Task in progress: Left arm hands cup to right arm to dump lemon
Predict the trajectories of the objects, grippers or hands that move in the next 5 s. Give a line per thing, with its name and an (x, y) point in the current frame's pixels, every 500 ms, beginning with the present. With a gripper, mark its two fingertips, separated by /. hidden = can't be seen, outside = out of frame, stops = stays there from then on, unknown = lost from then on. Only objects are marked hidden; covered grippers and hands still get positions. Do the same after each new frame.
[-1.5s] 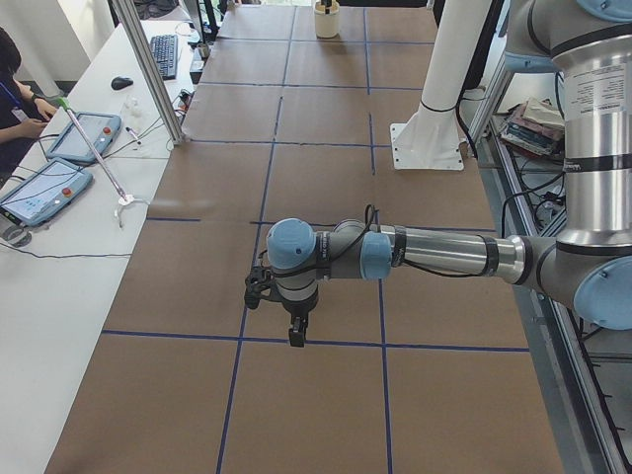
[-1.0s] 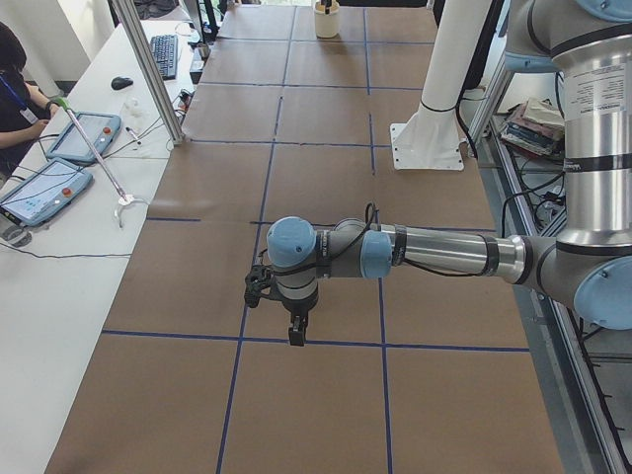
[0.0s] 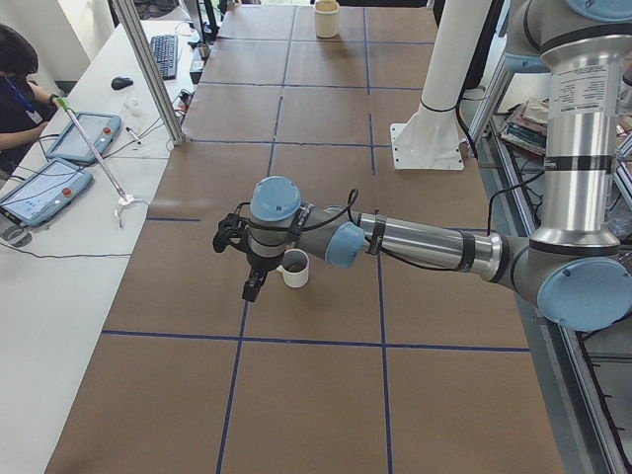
white mug: (294, 269) (294, 269) (294, 269) (292, 265) (288, 259) (285, 252) (274, 204) (267, 161) (271, 138) (282, 125) (292, 111)
robot's left gripper: (252, 296)/(267, 266) (266, 285)/(274, 255) (279, 288)/(285, 261) (283, 288)/(288, 265) (284, 273)/(284, 271) (281, 255)/(281, 254) (266, 213)/(266, 212) (267, 157)/(267, 156) (272, 137)/(272, 137) (284, 123)/(283, 122) (299, 110)/(298, 109)
robot's right gripper: (313, 5)/outside (313, 5)/outside (313, 5)/outside (312, 5)/outside (312, 5)/outside (308, 4)/outside (296, 12)/(286, 4) (289, 45)/(273, 39) (294, 76)/(276, 67) (309, 97)/(292, 85) (313, 101)/(295, 89)

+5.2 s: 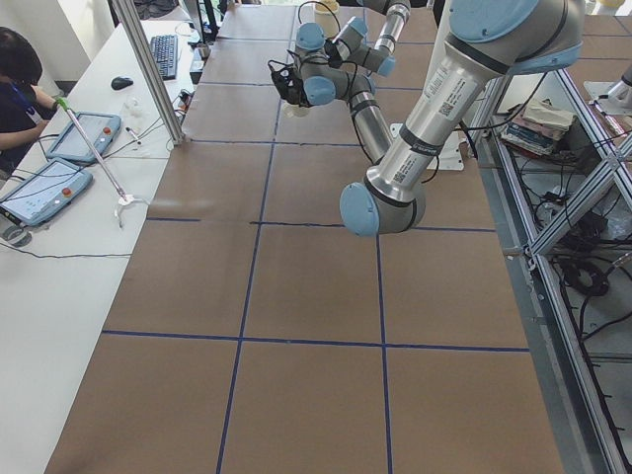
white mug: (296, 106) (298, 100) (299, 99) (300, 99) (301, 97) (295, 75) (289, 53) (295, 35) (310, 20) (321, 9) (323, 6)
robot's left gripper: (302, 106)/(301, 105) (304, 101)/(304, 101) (307, 98)/(306, 97) (313, 96)/(311, 92) (309, 114)/(302, 94) (297, 163)/(299, 141) (289, 193)/(293, 172) (288, 191)/(291, 170) stops
robot's right gripper: (313, 101)/(296, 89) (312, 102)/(295, 89) (312, 102)/(295, 90) (312, 103)/(297, 92) (312, 105)/(297, 93) (301, 97)/(289, 85) (287, 70)/(280, 59) (300, 40)/(296, 33) (317, 24)/(313, 20) (325, 12)/(321, 12) (328, 1)/(326, 8)

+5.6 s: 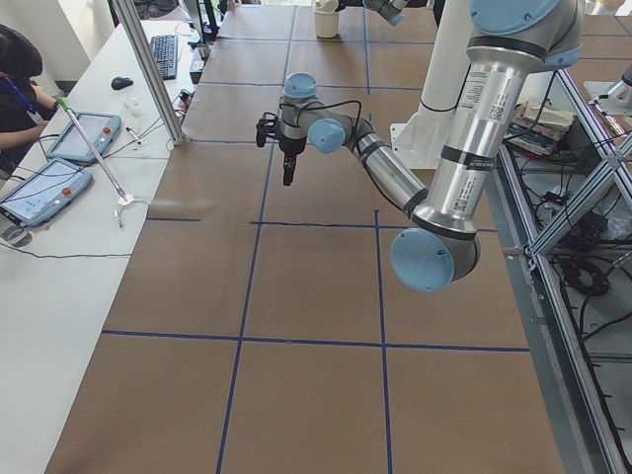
robot's right gripper: outside/(326, 8) outside/(325, 5) outside/(324, 0) outside outside outside outside outside outside outside outside

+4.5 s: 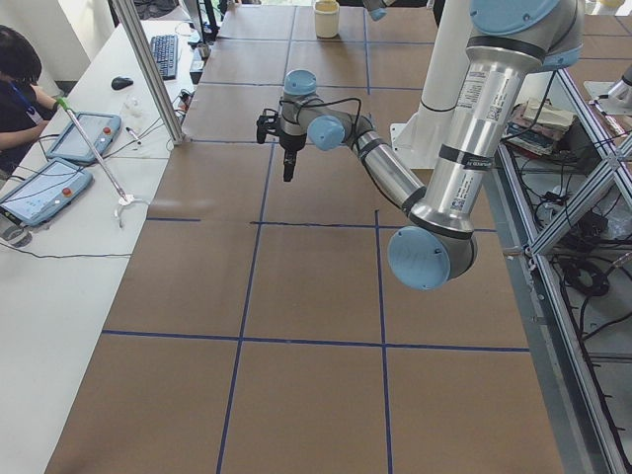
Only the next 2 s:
robot's left gripper: (287, 181)/(290, 160) (288, 174)/(290, 153) (288, 155)/(292, 134) (293, 140)/(297, 119) (295, 130)/(295, 110)
robot's right gripper: outside outside (289, 13)/(283, 9) (282, 52)/(275, 46) (277, 92)/(271, 80)

